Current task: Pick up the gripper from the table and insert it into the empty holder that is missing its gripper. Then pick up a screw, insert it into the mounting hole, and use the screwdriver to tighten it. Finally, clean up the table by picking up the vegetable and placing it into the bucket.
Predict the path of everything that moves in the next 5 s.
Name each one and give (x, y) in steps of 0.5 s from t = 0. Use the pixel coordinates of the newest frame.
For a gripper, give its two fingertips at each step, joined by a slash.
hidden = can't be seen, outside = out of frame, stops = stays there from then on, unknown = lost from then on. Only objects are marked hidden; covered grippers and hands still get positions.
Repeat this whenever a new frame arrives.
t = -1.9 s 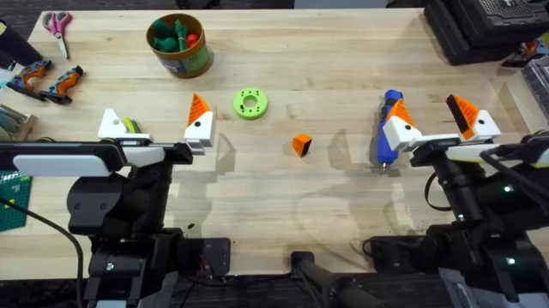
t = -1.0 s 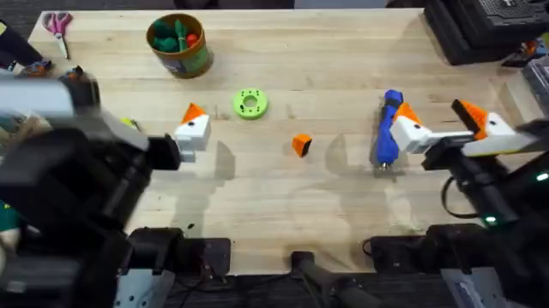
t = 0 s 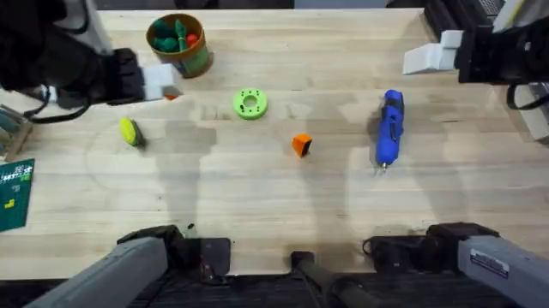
left gripper: (94, 103)/(172, 98) (88, 155)/(144, 123) (105, 155)/(153, 126) (109, 150)/(151, 126) (107, 144)/(155, 122) (106, 127)/(175, 106) (124, 96)/(203, 84) (142, 99)/(224, 104) (166, 105)/(243, 126) (192, 107)/(262, 144) (196, 108)/(265, 146)

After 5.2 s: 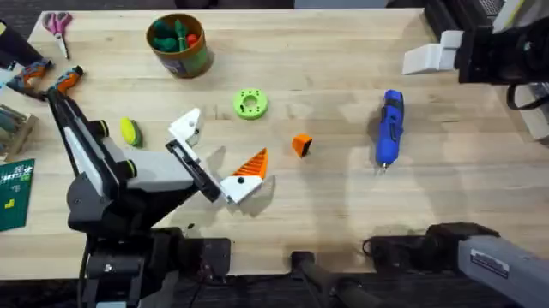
orange gripper finger with black pad: (302, 145) (302, 145) (302, 145) (302, 145) (302, 145) hidden hidden (302, 145) (300, 147) (292, 133) (277, 105)
right gripper: (405, 71)/(453, 73) (396, 80)/(443, 80) (323, 126)/(356, 112) (280, 154)/(308, 133) (284, 161)/(309, 136) (287, 163)/(311, 138) (289, 164)/(311, 139) (288, 162)/(308, 139) (290, 159)/(304, 144) (287, 140)/(296, 135) (273, 104)/(282, 109)

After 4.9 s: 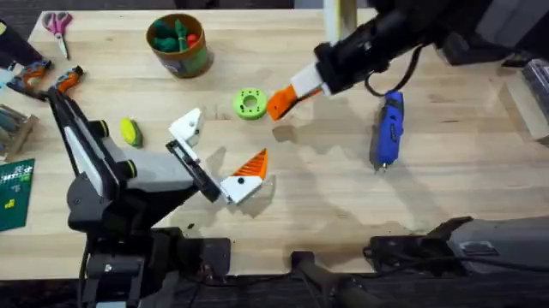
orange gripper finger with black pad: (281, 104) (258, 109) (247, 120) (237, 128) (232, 123) (226, 125) (220, 127) (214, 126) (209, 127) (206, 125) (203, 124)
left gripper: (199, 108)/(266, 147) (207, 112)/(272, 157) (208, 113)/(273, 159) (208, 113)/(273, 159) (208, 113)/(273, 159) (207, 112)/(272, 159) (205, 111)/(270, 157) (202, 110)/(268, 153) (202, 110)/(268, 152) (198, 110)/(265, 149) (195, 109)/(263, 146)
right gripper: (276, 104)/(286, 109) (259, 103)/(267, 111) (253, 113)/(260, 122) (244, 119)/(251, 129) (238, 114)/(246, 125) (232, 115)/(240, 127) (225, 116)/(233, 127) (217, 115)/(226, 127) (209, 115)/(217, 127) (205, 115)/(213, 126) (201, 114)/(210, 125)

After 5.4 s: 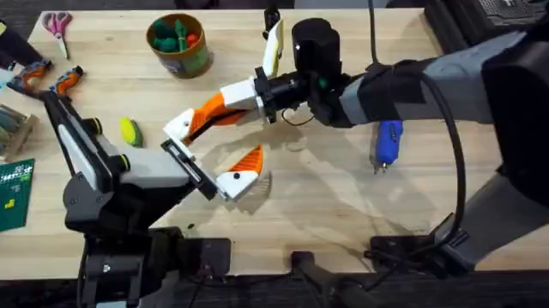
orange gripper finger with black pad: (201, 123) (204, 124) (213, 126) (219, 129) stops
left gripper: (192, 109)/(261, 144) (202, 110)/(263, 147) (237, 116)/(270, 155) (243, 121)/(275, 165) stops
right gripper: (198, 114)/(207, 125) (198, 114)/(211, 127) (202, 113)/(222, 131) (216, 105)/(238, 124) (243, 90)/(260, 107) (256, 86)/(276, 89) (247, 100)/(270, 95) (244, 117)/(261, 99) (250, 130)/(256, 100) (248, 136)/(250, 100) (247, 134)/(248, 99)

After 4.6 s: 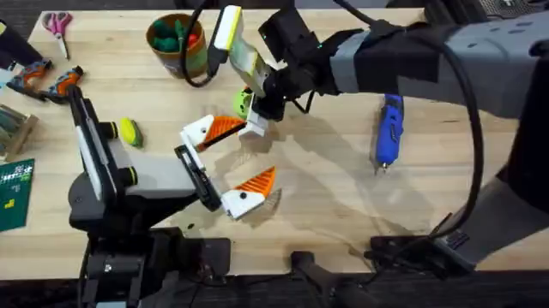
right gripper: (247, 137)/(249, 100) (247, 133)/(247, 99) (247, 130)/(246, 98) (246, 127)/(245, 98) (244, 126)/(245, 98) (243, 119)/(244, 99) (242, 113)/(243, 101) (242, 110)/(243, 100) (240, 119)/(242, 97) (239, 122)/(241, 96) (235, 119)/(240, 98)

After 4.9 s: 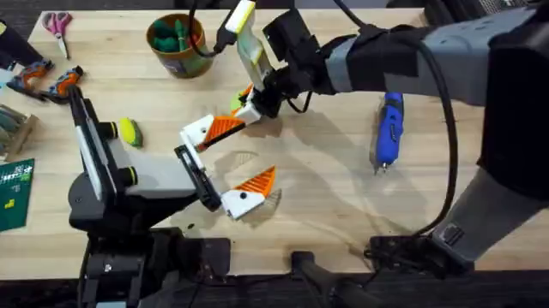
green ring-shaped screw holder: (247, 106) (247, 106) (245, 106) (243, 107) (249, 104) (259, 102) stops
right gripper: (233, 118)/(239, 98) (239, 121)/(241, 100) (238, 114)/(238, 107) (238, 113)/(238, 106) (245, 108)/(246, 101) (248, 110)/(254, 99) (246, 118)/(256, 101) (244, 125)/(254, 102) (248, 127)/(255, 100) stops

